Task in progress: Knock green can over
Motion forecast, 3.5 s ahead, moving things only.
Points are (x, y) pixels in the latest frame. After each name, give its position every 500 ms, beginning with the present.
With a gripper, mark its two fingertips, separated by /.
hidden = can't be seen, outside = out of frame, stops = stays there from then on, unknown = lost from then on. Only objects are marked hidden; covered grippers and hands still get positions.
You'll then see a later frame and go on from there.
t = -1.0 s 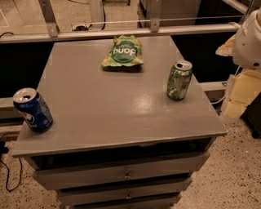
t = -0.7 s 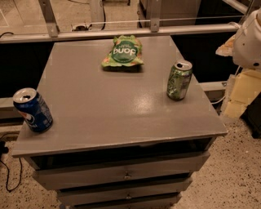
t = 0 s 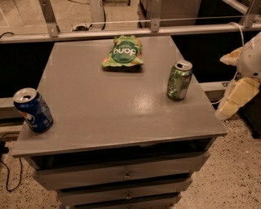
green soda can: (179, 80) (179, 80) (179, 80) (168, 86) (156, 91) (147, 98) (142, 106) (142, 106)
robot gripper: (221, 60)/(219, 117) (212, 68)/(203, 114) (201, 71)/(188, 109) (189, 66)/(177, 104) (178, 61)/(166, 98) (173, 57)/(160, 94) (179, 57)/(165, 94) (198, 60)/(185, 98)

